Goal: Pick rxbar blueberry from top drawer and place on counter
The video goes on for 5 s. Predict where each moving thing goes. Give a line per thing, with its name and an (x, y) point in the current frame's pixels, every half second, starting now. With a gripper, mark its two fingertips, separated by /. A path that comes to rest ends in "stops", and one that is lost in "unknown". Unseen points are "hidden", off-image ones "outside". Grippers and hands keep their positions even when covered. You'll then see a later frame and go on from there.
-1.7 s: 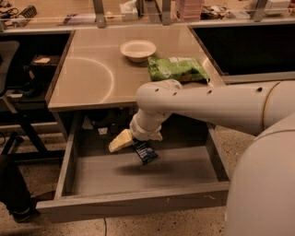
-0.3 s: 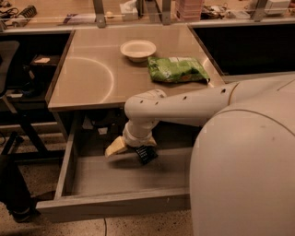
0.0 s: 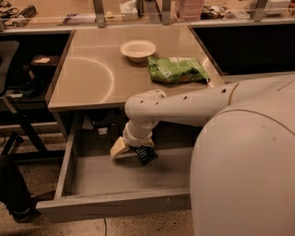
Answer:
dark blue RXBAR blueberry bar: (143, 150) (134, 154) (131, 155) (128, 158) (128, 158) (135, 158) (140, 155) (146, 152) (152, 149) (155, 145) (156, 141)
robot gripper with yellow fingers: (112, 158)/(152, 147) (121, 155)/(138, 149) (123, 155)/(132, 151) (120, 157)/(130, 153) (120, 157)/(130, 153) (127, 156)/(136, 152) (132, 154)/(142, 151) (138, 150)/(147, 147) (144, 148)/(153, 144) (147, 145)/(156, 141) (147, 140)/(157, 137)

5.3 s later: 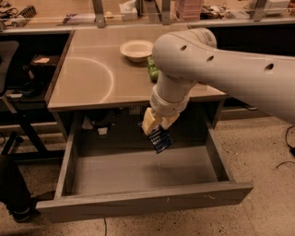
dark blue RXBAR blueberry bar: (157, 134) (153, 123) (146, 108) (136, 96) (127, 86) (117, 81) (110, 77) (105, 78) (101, 79) stops
robot gripper with yellow fingers: (147, 134)/(157, 130) (143, 122)/(153, 119) (136, 108)/(147, 104) (127, 94)/(137, 91) (118, 85)/(128, 82) (108, 80)/(119, 76) (101, 77)/(111, 73) (96, 78)/(106, 75) (92, 81)/(102, 77) stops

